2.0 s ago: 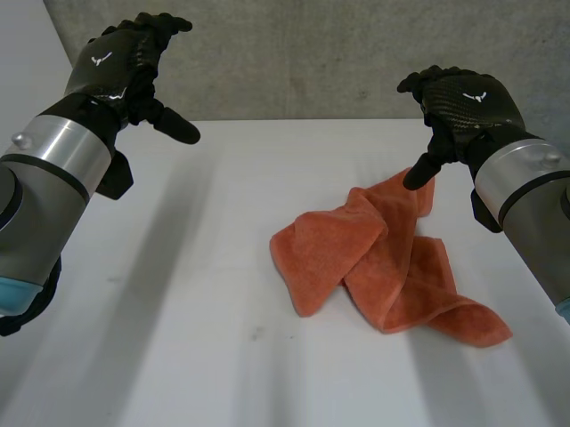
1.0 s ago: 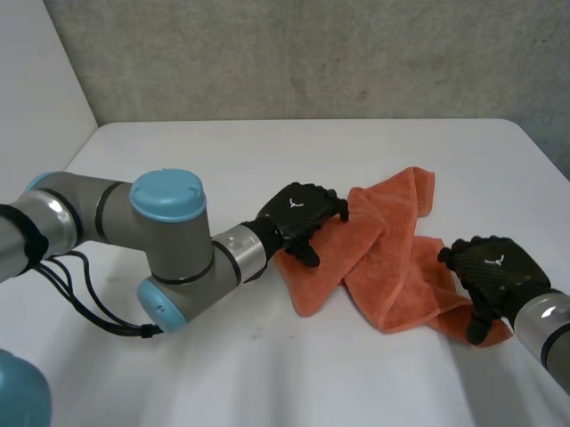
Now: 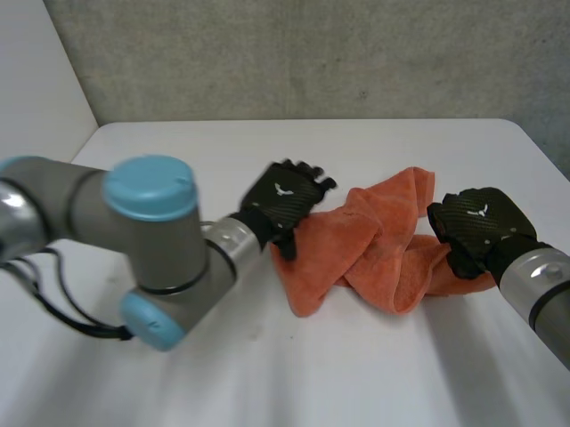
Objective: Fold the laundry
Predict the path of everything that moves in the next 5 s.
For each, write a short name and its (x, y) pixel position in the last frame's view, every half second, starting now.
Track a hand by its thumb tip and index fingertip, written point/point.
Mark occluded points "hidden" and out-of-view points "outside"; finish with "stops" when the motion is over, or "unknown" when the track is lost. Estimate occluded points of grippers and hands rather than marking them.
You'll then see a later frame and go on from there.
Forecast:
orange towel: (374, 245) (362, 246) (343, 331) (337, 273) (331, 214) (325, 156) (321, 233) (322, 231) (323, 231) (324, 231) (327, 203)
left robot hand: (290, 256)/(333, 184) (301, 245)/(325, 206) (340, 398)/(379, 292) (294, 339)/(326, 255) (248, 281)/(273, 219) (201, 222)/(220, 182) (190, 298)/(215, 226) (193, 317)/(208, 267) (175, 307)/(186, 263) (183, 301)/(191, 271) (80, 162)/(83, 148)
right robot hand: (458, 270)/(443, 240) (463, 261)/(447, 231) (431, 255)/(419, 236) (441, 236)/(428, 213) (451, 217)/(437, 190) (461, 197)/(446, 167) (451, 280)/(434, 250) (468, 270)/(454, 242) (469, 269)/(455, 241) (471, 265)/(458, 238) (559, 185)/(551, 168)

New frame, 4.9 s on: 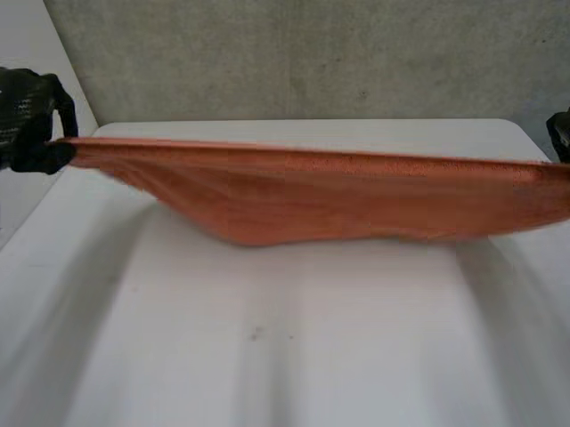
orange towel: (330, 191) (319, 252) (317, 184) (315, 234) (316, 281) (321, 274) (326, 267) (333, 263) (381, 274) (349, 275) (334, 276)
left robot hand: (70, 151)/(71, 137) (119, 207)/(130, 192) (128, 191)/(141, 174) (101, 267)/(123, 243) (100, 306)/(126, 269) (132, 281)/(156, 229) (164, 256)/(185, 189) (177, 249)/(197, 175) (176, 247)/(196, 173) (174, 246)/(195, 170) (219, 256)/(247, 178)
right robot hand: (568, 178)/(565, 161) (514, 214)/(495, 195) (494, 200)/(477, 176) (530, 292)/(493, 257) (550, 350)/(506, 307) (534, 338)/(501, 294) (518, 325)/(496, 281) (522, 309)/(510, 275) outside (274, 295)/(241, 256) (400, 307)/(368, 249)

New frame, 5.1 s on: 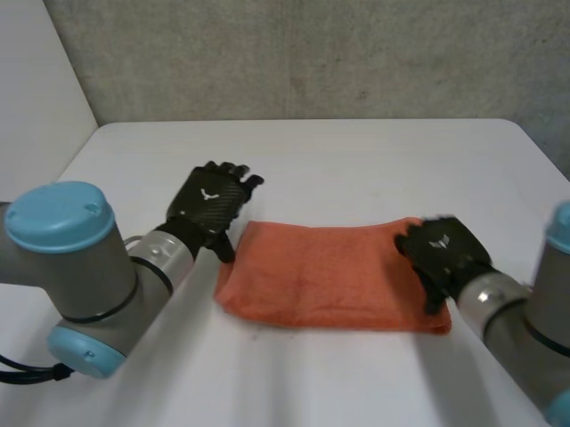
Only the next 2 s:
orange towel: (333, 277) (333, 277) (313, 273) (284, 272) (283, 279)
left robot hand: (230, 259)/(260, 181) (224, 264)/(254, 186) (212, 251)/(238, 170) (217, 247)/(237, 165) (248, 273)/(268, 196)
right robot hand: (431, 310)/(400, 247) (440, 319)/(419, 281) (366, 307)/(346, 274) (289, 280)/(262, 229) (328, 270)/(308, 203)

